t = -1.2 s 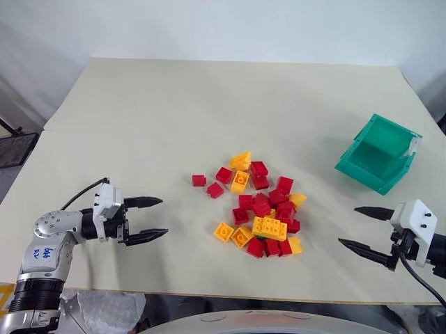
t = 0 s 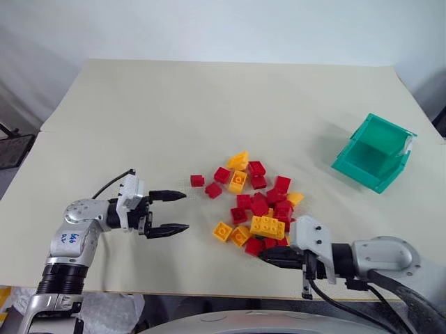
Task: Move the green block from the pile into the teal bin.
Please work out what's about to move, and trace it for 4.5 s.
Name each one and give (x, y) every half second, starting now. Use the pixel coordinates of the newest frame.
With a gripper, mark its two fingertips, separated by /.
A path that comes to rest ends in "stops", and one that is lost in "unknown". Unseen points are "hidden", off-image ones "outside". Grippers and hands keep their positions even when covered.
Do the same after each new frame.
green block: (269, 228) (269, 228) (269, 228) (269, 228) (269, 228) hidden hidden hidden hidden (362, 154)
long yellow block: (269, 228) (268, 210) (267, 198) stops
sloped yellow block: (296, 200) (303, 195) (309, 191) stops
square yellow block: (266, 214) (266, 214) (266, 214) (264, 213) (260, 212) (258, 213) stops
red block: (261, 207) (271, 196) (279, 187) stops
red block: (277, 198) (287, 195) (295, 193) stops
red block: (284, 212) (291, 206) (296, 202) (296, 202) hidden hidden (298, 202) stops
red and yellow block: (290, 246) hidden (290, 244) (290, 244) (292, 244) (295, 246) (298, 247) stops
left gripper: (187, 196)/(190, 226) (196, 195)/(198, 226) (200, 192)/(203, 223) (201, 191)/(204, 221) (207, 186)/(211, 218) (218, 173)/(225, 205) (230, 160)/(238, 192) (226, 149)/(239, 178) (198, 155)/(210, 182) (181, 159)/(193, 184)
right gripper: (259, 253)/(258, 256) (275, 217)/(275, 220) (303, 202)/(298, 218) (301, 212)/(292, 247) (282, 207)/(275, 235) (314, 180)/(306, 199) (346, 153)/(336, 163) (366, 144)/(355, 155) (351, 160)/(337, 183) (342, 170)/(326, 200)

